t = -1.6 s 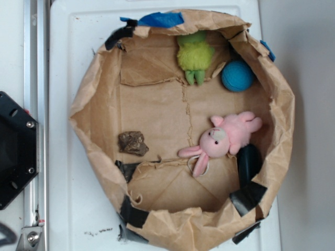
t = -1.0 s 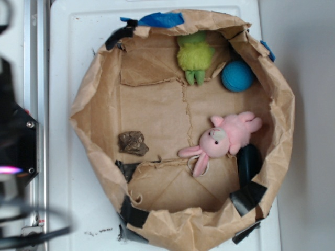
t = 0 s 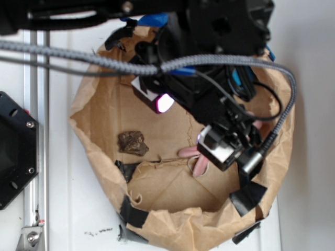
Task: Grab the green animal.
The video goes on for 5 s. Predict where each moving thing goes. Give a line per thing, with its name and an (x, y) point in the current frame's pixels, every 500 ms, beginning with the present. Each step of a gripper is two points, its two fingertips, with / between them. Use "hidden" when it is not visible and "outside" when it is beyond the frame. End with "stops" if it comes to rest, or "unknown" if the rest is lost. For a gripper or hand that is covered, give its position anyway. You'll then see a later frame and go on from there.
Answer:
black robot gripper: (165, 104)/(203, 136) (170, 94)/(209, 120) (175, 84)/(216, 103) (177, 77)/(219, 92) (177, 72)/(221, 85) (177, 68)/(222, 78) (168, 69)/(212, 77) (162, 71)/(205, 76) (177, 68)/(220, 73) (186, 67)/(226, 72) (191, 67)/(220, 72)

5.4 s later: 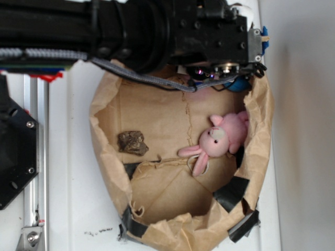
green plush animal: hidden hidden hidden hidden (193, 54) (194, 51) (196, 53) (198, 54) (201, 55) (204, 55) (206, 54)
black robot gripper: (201, 71)/(213, 74) (203, 73)/(213, 76) (191, 79)/(202, 82) (170, 64)/(205, 74) (163, 54)/(205, 64) (166, 51)/(207, 57) (174, 53)/(212, 60) (178, 54)/(214, 61) (182, 54)/(215, 63) (193, 59)/(212, 63) (197, 60)/(212, 63)

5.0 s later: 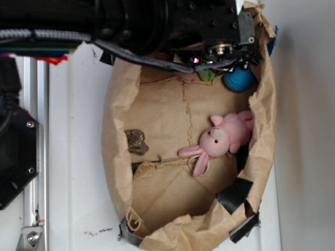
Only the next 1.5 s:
green plush animal: (206, 54) (199, 66) (187, 103) (185, 109)
blue rubber ball: (239, 77) (238, 88) (241, 94) (241, 95)
black robot gripper: (197, 60)/(212, 63) (192, 67)/(205, 72) (176, 102)/(188, 111) (174, 108)/(185, 119)

